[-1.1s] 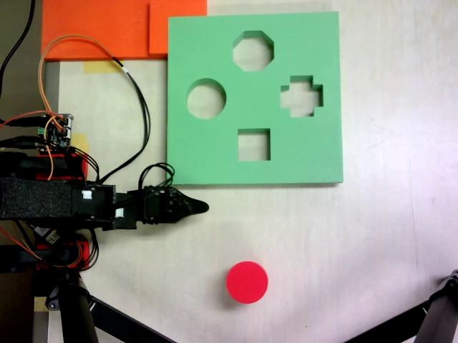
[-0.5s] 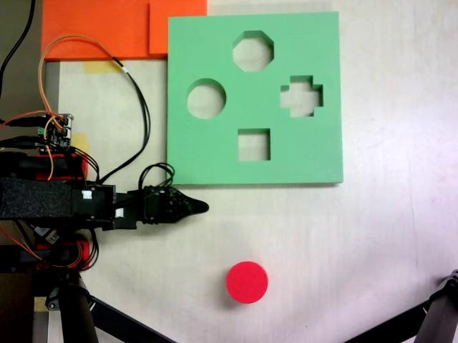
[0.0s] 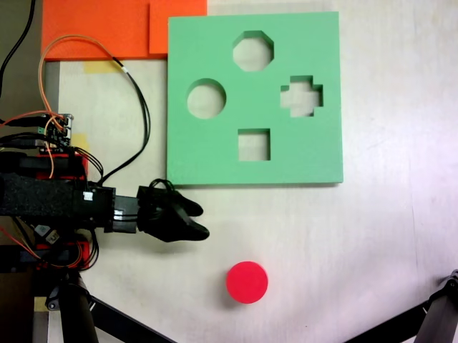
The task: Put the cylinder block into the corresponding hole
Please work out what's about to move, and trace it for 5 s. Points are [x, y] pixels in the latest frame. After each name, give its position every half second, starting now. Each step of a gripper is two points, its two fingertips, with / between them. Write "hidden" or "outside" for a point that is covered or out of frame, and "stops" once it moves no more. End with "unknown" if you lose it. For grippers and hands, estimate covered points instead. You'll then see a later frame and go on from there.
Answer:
red cylinder block: [247, 282] [247, 282] [247, 282] [247, 282] [252, 282] [258, 285] [255, 244] [220, 135] [207, 99] [204, 84] [206, 82]
gripper: [212, 229]/[203, 212] [196, 266]/[206, 221] [202, 298]/[221, 235] [234, 322]/[256, 261] [258, 316]/[273, 276] [260, 311]/[274, 274] [258, 270]/[266, 228] [236, 147]/[218, 113] [228, 103]/[201, 81] [230, 88]/[202, 69] [231, 86]/[203, 69]

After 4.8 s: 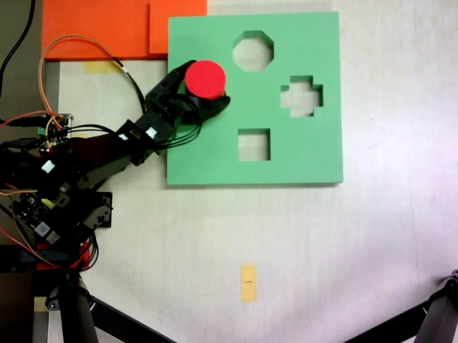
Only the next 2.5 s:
red cylinder block: [205, 81] [207, 84] [205, 94] stops
gripper: [231, 86]/[203, 68] [231, 89]/[203, 72] [224, 108]/[188, 86] [210, 122]/[191, 97] [218, 195]/[203, 195] [208, 200]/[188, 202]

